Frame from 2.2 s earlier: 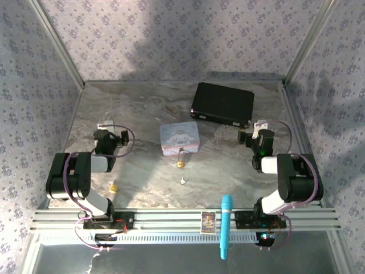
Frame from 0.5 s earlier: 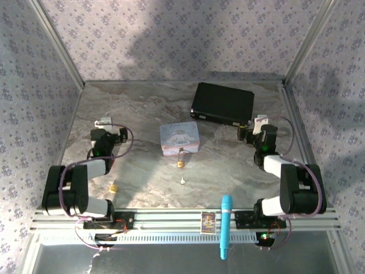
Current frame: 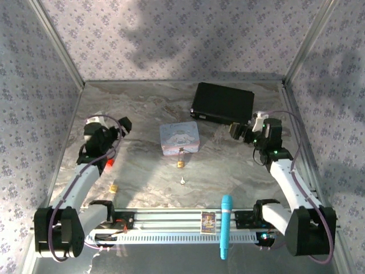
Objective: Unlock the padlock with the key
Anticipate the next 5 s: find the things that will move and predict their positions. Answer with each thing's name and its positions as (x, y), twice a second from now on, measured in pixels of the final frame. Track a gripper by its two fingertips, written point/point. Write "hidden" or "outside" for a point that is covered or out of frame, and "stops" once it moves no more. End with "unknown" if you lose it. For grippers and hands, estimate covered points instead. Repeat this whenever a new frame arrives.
small silver key: (182, 181) (182, 181) hidden hidden hidden hidden (181, 177) (170, 166) (162, 168) (164, 167) (165, 163)
robot's left gripper: (112, 128)/(127, 120) (149, 158)/(165, 153) (152, 165)/(167, 160) (151, 168)/(167, 162) (151, 167)/(166, 162) (159, 168)/(173, 162) (164, 176)/(173, 163) (168, 173)/(169, 155) (168, 166)/(166, 154) (163, 164)/(162, 159) (163, 163)/(163, 163)
robot's right gripper: (233, 126)/(251, 129) (198, 163)/(213, 162) (180, 181)/(189, 179) (182, 182)/(188, 181) (184, 182)/(186, 182) (188, 180)/(188, 180) (186, 178)/(186, 178) (173, 163)/(174, 163) (163, 165)/(163, 165) (166, 167)/(166, 167) (166, 166)/(173, 165)

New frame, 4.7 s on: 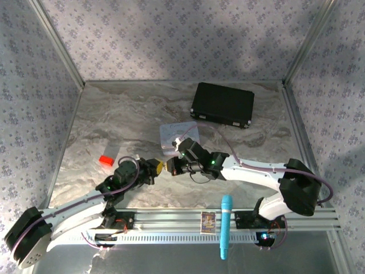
small silver key: (165, 167) (165, 160) (165, 151) (166, 151) (170, 151) (170, 151) (170, 151) (176, 155) (191, 163) (200, 166) (199, 167)
robot's left gripper: (163, 163)/(163, 162) (163, 155)/(163, 155) (165, 145)/(165, 145) (166, 144)/(166, 144) (167, 147)/(167, 147) (166, 146)/(167, 146) (168, 146)/(168, 146) (166, 150)/(169, 142) (168, 154)/(175, 151) (177, 161)/(186, 160) (179, 161)/(185, 160)
robot's right gripper: (167, 166)/(167, 166) (168, 159)/(181, 159) (166, 149)/(169, 150) (167, 149)/(168, 149) (172, 149)/(172, 149) (171, 150)/(173, 151) (172, 151)/(172, 151) (175, 152)/(175, 152) (193, 163)/(193, 163) (202, 166)/(202, 166) (201, 168)/(201, 168)

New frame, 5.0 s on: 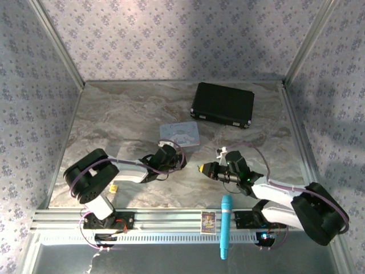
small silver key: (199, 167) (193, 165) (187, 163) (186, 162) (185, 160) (185, 161) (187, 165) (189, 170) (186, 169) (182, 168) (181, 165)
brass padlock: hidden hidden (180, 159) (179, 157) (179, 156) (179, 156) hidden hidden (173, 165) hidden hidden
robot's left gripper: (179, 161)/(185, 160) (181, 159)/(183, 158) (180, 157)/(181, 156) (178, 154)/(179, 153) (177, 153)/(178, 151) (178, 152)/(179, 151) (178, 155)/(179, 154) (175, 162)/(178, 159) (165, 167)/(174, 158) (176, 158)/(183, 154) (180, 158)/(182, 156)
robot's right gripper: (201, 168)/(201, 168) (195, 166)/(195, 166) (190, 163)/(190, 163) (187, 160)/(187, 160) (186, 159)/(186, 159) (185, 157)/(185, 157) (186, 163)/(186, 163) (190, 171)/(190, 171) (188, 170)/(188, 170) (183, 169)/(183, 169) (183, 163)/(183, 163)

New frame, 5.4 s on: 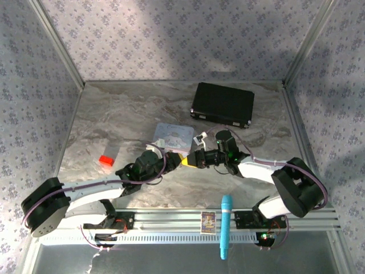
small silver key: (181, 163) (189, 145) (178, 134) (174, 131) (177, 131) (179, 131) (182, 134) (186, 143) (190, 152) (193, 156) (196, 159)
robot's left gripper: (182, 156)/(182, 156) (171, 147)/(171, 147) (174, 132)/(174, 132) (172, 127)/(172, 127) (171, 129)/(171, 129) (172, 130)/(172, 130) (167, 134)/(174, 125) (165, 158)/(178, 156) (164, 161)/(176, 159) (173, 163)/(180, 163) (174, 165)/(179, 164)
robot's right gripper: (183, 162)/(183, 162) (190, 145)/(199, 152) (179, 133)/(183, 139) (175, 132)/(175, 134) (175, 133)/(175, 134) (177, 135)/(177, 135) (187, 137)/(187, 137) (193, 150)/(193, 150) (194, 154)/(194, 154) (195, 157)/(195, 157) (197, 159)/(197, 159)

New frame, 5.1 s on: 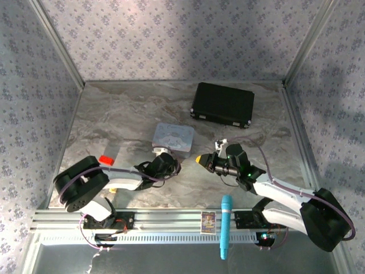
small silver key: (196, 159) (197, 160) (197, 161) (196, 162) (193, 164) stops
robot's left gripper: (173, 165)/(178, 164) (169, 158)/(179, 156) (169, 163)/(175, 162) (171, 162)/(176, 161) (175, 162)/(179, 161) (178, 163)/(181, 160) (181, 162)/(184, 158) stops
robot's right gripper: (197, 160)/(197, 160) (198, 161)/(198, 161) (199, 161)/(199, 161) (198, 162)/(198, 162) (195, 164)/(195, 164) (193, 165)/(193, 165) stops

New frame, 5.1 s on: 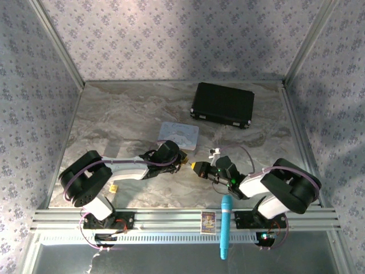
robot's right gripper: (193, 165)/(193, 165) (193, 164)/(193, 164) (191, 164)/(191, 164) (190, 163)/(191, 163) (188, 162)/(188, 162) (187, 162)/(187, 162) (189, 162)/(189, 162) (188, 162)/(188, 162) (191, 162)/(196, 164) (200, 162)/(205, 162) (190, 166)/(191, 166)

